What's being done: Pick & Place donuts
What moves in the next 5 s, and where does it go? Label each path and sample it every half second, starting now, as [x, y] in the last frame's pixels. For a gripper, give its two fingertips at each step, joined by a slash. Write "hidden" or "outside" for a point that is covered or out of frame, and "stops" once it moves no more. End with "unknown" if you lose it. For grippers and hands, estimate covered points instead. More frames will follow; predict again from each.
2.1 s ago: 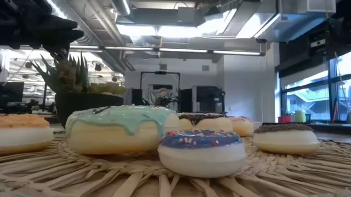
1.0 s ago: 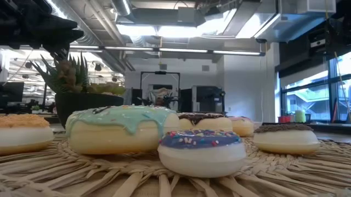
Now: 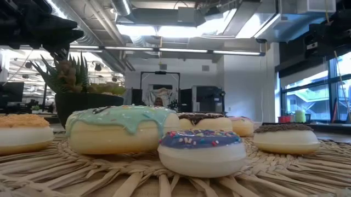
pink frosted donut: [235, 126] [235, 126] [235, 126] [235, 126] [235, 126] [235, 126] [236, 126] [233, 123] [227, 119] [222, 115] hidden
robot's left gripper: [83, 34]/[77, 27] [83, 33]/[77, 27] [82, 33]/[77, 27] [82, 33]/[77, 27] [89, 37]/[86, 31] [90, 39]/[88, 35] [90, 39]/[88, 35] [90, 40]/[88, 36] stops
robot's right gripper: [340, 14]/[314, 27] [329, 17]/[307, 31] [296, 29]/[286, 39] [270, 45]/[265, 54] [235, 66]/[232, 72] [223, 115]/[218, 116] [227, 119]/[222, 121] [230, 123]/[228, 123] [220, 84]/[220, 85] [221, 103]/[221, 103] [222, 113]/[222, 113]

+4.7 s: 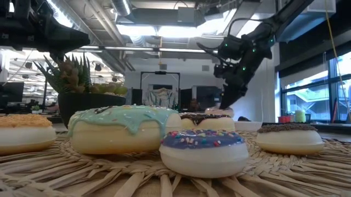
pink frosted donut: [219, 113] hidden hidden hidden hidden hidden hidden [225, 123] stops
chocolate glazed donut: [205, 125] [205, 125] [205, 125] [205, 125] [205, 125] [205, 125] [205, 125] [205, 89] [219, 74] [228, 94] [227, 107]
robot's right gripper: [221, 109]/[221, 109] [223, 117]/[223, 117] [223, 117]/[225, 117] [220, 104]/[223, 104] [210, 86]/[204, 91] [204, 91]/[195, 98] [199, 126]/[196, 128] [203, 106]/[203, 106] [223, 55]/[223, 55] [227, 91]/[227, 91] [232, 100]/[232, 101]

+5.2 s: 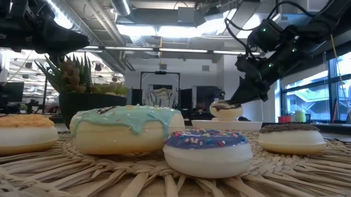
chocolate glazed donut: [227, 109] [223, 118] [223, 120] [223, 123] stops
small frosted donut: hidden hidden hidden hidden hidden hidden hidden hidden hidden [161, 107] [157, 91]
robot's left gripper: [89, 43]/[87, 40] [89, 43]/[87, 40] [89, 43]/[87, 40] [91, 30]/[89, 27] [115, 13]/[112, 6] [157, 38]/[154, 30] [171, 90]/[169, 85] [164, 121]/[161, 119] [163, 128]/[161, 127] [163, 122]/[163, 122] [158, 86]/[158, 86]
robot's right gripper: [229, 104]/[230, 105] [227, 114]/[227, 115] [226, 114]/[228, 115] [212, 95]/[215, 97] [204, 80]/[207, 82] [217, 92]/[220, 93] stops

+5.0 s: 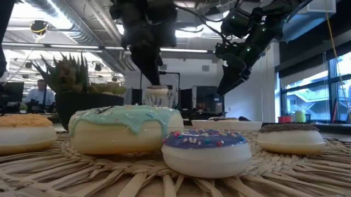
robot's left gripper: [158, 86]/[158, 86] [149, 105]/[149, 105] [146, 112]/[146, 112] [145, 114]/[145, 114] [144, 114]/[144, 114] [144, 121]/[145, 121] [144, 122]/[145, 122] [146, 119]/[148, 118] [151, 94]/[154, 92] [160, 63]/[161, 60] [160, 56]/[158, 50]
robot's right gripper: [218, 93]/[221, 94] [217, 92]/[220, 93] [216, 91]/[218, 92] [215, 91]/[218, 92] [215, 90]/[217, 91] [215, 90]/[217, 91] [215, 90]/[217, 91] [215, 90]/[217, 91] [215, 91]/[218, 91] [218, 79]/[213, 81] [237, 67]/[227, 72]

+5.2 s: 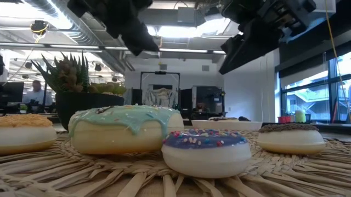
white glazed donut: hidden hidden [100, 123] [104, 117] [109, 110] [142, 74] [154, 57] [166, 39] [171, 30] stops
robot's left gripper: [156, 48]/[151, 41] [153, 76]/[142, 72] [136, 125]/[123, 124] [138, 122]/[129, 119] [134, 121]/[130, 120] [156, 71]/[156, 71] [180, 30]/[180, 30] [169, 23]/[169, 23] [168, 19]/[168, 20] [172, 19]/[172, 19] [169, 19]/[171, 20]
robot's right gripper: [231, 68]/[223, 73] [227, 71]/[220, 73] [227, 71]/[220, 74] [229, 72]/[221, 75] [229, 73]/[221, 75] [218, 71]/[214, 73] [187, 45]/[189, 49] [180, 34]/[184, 39] [179, 31]/[183, 37] [181, 33]/[183, 35] [183, 36]/[183, 36]

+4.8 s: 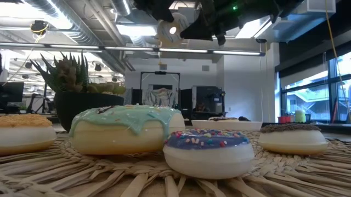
white glazed donut: [173, 29] [174, 32] [200, 67] [209, 85] [211, 96] [210, 105] [210, 108] [210, 108] [209, 111] [207, 113] [206, 115]
robot's left gripper: [170, 19]/[171, 20] [167, 18]/[172, 22] [155, 38]/[160, 42] [158, 60]/[162, 61] [158, 62]/[162, 63] [159, 63]/[163, 63] [159, 64]/[162, 63] [159, 64]/[162, 63] [159, 64]/[162, 63] [158, 64]/[162, 64] [153, 68]/[156, 68]
robot's right gripper: [182, 35]/[182, 35] [184, 39]/[184, 40] [209, 69]/[209, 69] [223, 88]/[223, 89] [225, 90]/[225, 90] [222, 101]/[223, 101] [218, 103]/[218, 104] [220, 103]/[221, 104] [219, 103]/[221, 105] [219, 103]/[224, 106] [211, 89]/[215, 92]

